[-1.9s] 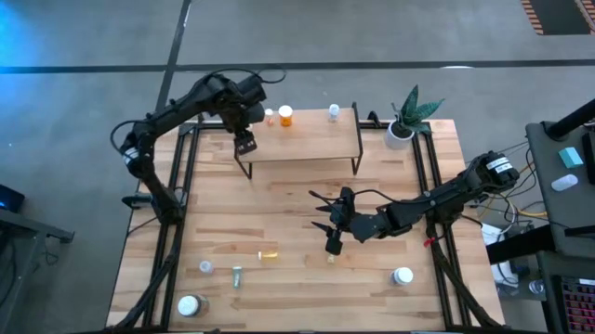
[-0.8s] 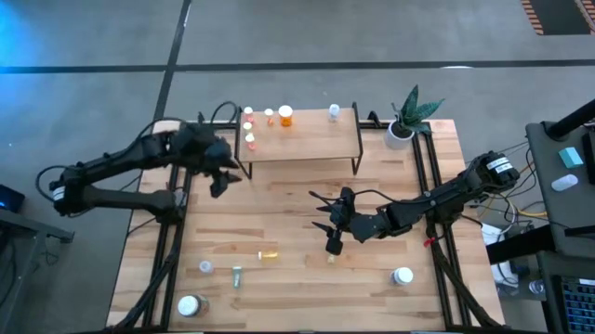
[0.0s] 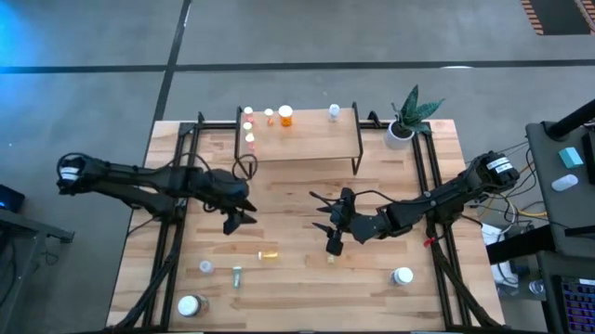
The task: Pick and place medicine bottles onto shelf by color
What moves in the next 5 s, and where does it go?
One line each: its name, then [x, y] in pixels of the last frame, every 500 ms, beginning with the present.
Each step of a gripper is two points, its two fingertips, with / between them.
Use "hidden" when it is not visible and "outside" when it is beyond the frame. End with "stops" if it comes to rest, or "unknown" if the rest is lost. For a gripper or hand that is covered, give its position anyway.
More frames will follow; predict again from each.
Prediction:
yellow tube with white cap: [268, 255] [268, 255] [268, 255] [268, 255] [268, 254] [266, 253] [261, 242] [262, 233] [264, 227] stops
robot's left gripper: [256, 212]/[256, 222] [252, 238]/[252, 249] [257, 248]/[258, 260] [261, 251]/[262, 262] [262, 251]/[262, 260] [261, 253]/[260, 259] [250, 239]/[250, 246] [251, 227]/[251, 234] [258, 222]/[258, 230] stops
robot's right gripper: [313, 222]/[317, 210] [313, 222]/[317, 210] [313, 224]/[317, 212] [313, 224]/[317, 212] [313, 224]/[317, 212] [313, 224]/[317, 212] [313, 224]/[317, 212] [295, 237]/[297, 225] [283, 238]/[284, 226] [275, 238]/[278, 218] [270, 235]/[272, 220]

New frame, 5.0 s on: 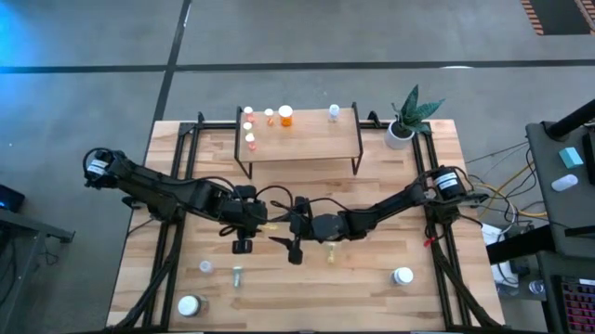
yellow tube with white cap: [267, 226] [267, 227] [267, 227] [268, 227] [271, 226] [275, 227] [280, 228] stops
robot's left gripper: [261, 222]/[261, 230] [261, 222]/[261, 230] [261, 221]/[261, 230] [258, 214]/[258, 231] [262, 204]/[260, 223] [274, 212]/[270, 231] [271, 220]/[265, 239] [277, 219]/[272, 236] [276, 217]/[272, 233] stops

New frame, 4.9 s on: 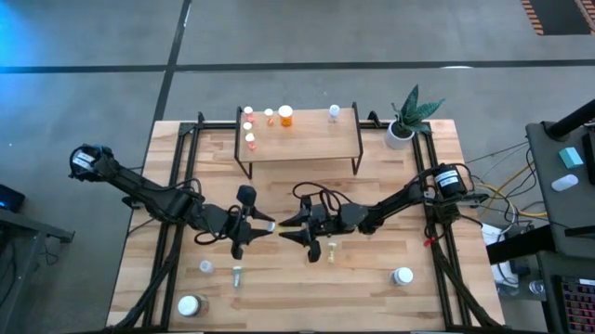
robot's left gripper: [275, 221]/[273, 231] [275, 221]/[273, 231] [275, 221]/[273, 230] [272, 220]/[270, 229] [265, 222]/[265, 231] [264, 223]/[264, 232] [265, 223]/[265, 232] [266, 223]/[266, 232] [268, 223]/[268, 232] [267, 219]/[267, 228] [264, 214]/[264, 231]
robot's right gripper: [279, 232]/[279, 224] [280, 234]/[279, 225] [285, 232]/[285, 221] [294, 229]/[294, 218] [295, 234]/[294, 223] [285, 230]/[283, 216] [287, 231]/[285, 218] [287, 228]/[286, 221] [287, 224]/[287, 219] stops

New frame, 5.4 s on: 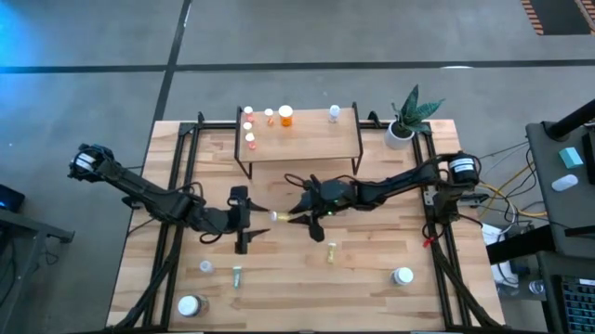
yellow tube with white cap: [284, 216] [283, 218] [283, 222] [283, 225] [283, 228] stops
robot's left gripper: [270, 211]/[270, 228] [271, 209]/[272, 226] [279, 213]/[276, 229] [287, 220]/[281, 235] [285, 224]/[279, 238] [284, 226]/[280, 235] stops
robot's right gripper: [288, 220]/[288, 214] [288, 220]/[287, 215] [288, 225]/[287, 219] [289, 231]/[288, 225] stops

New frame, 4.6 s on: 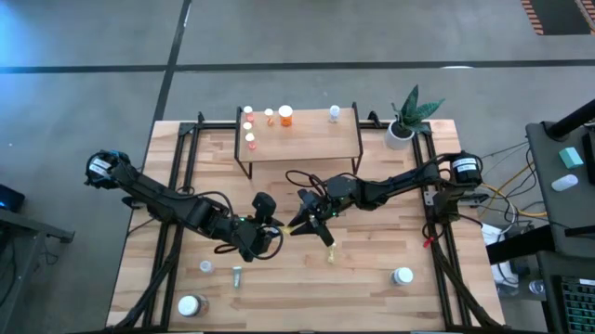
yellow tube with white cap: [284, 230] [284, 230] [282, 227] [271, 202] [269, 169] [264, 146] [267, 138] hidden hidden hidden hidden
robot's left gripper: [284, 225]/[280, 232] [283, 224]/[281, 231] [281, 223]/[278, 229] [272, 197]/[271, 204] [271, 161]/[271, 168] [264, 139]/[265, 146] [266, 130]/[267, 136] [267, 134]/[267, 140] [261, 134]/[261, 140] stops
robot's right gripper: [290, 232]/[288, 227] [290, 232]/[288, 227] [292, 232]/[289, 224] [304, 217]/[302, 207] stops

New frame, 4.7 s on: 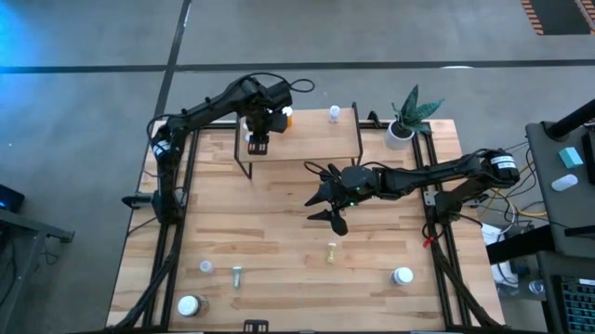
robot's left gripper: [262, 134]/[262, 142] [263, 132]/[263, 140] [259, 123]/[258, 132] [262, 143]/[262, 152] [269, 195]/[268, 205] [274, 216]/[273, 225] [274, 228]/[272, 237] stops
robot's right gripper: [307, 217]/[305, 206] [307, 217]/[305, 206] [308, 217]/[306, 206] [317, 216]/[317, 205] [334, 243]/[335, 232] [341, 239]/[346, 231] [333, 249]/[338, 241] [334, 250]/[339, 242] [331, 250]/[341, 238] [330, 250]/[341, 239] [329, 255]/[340, 245]

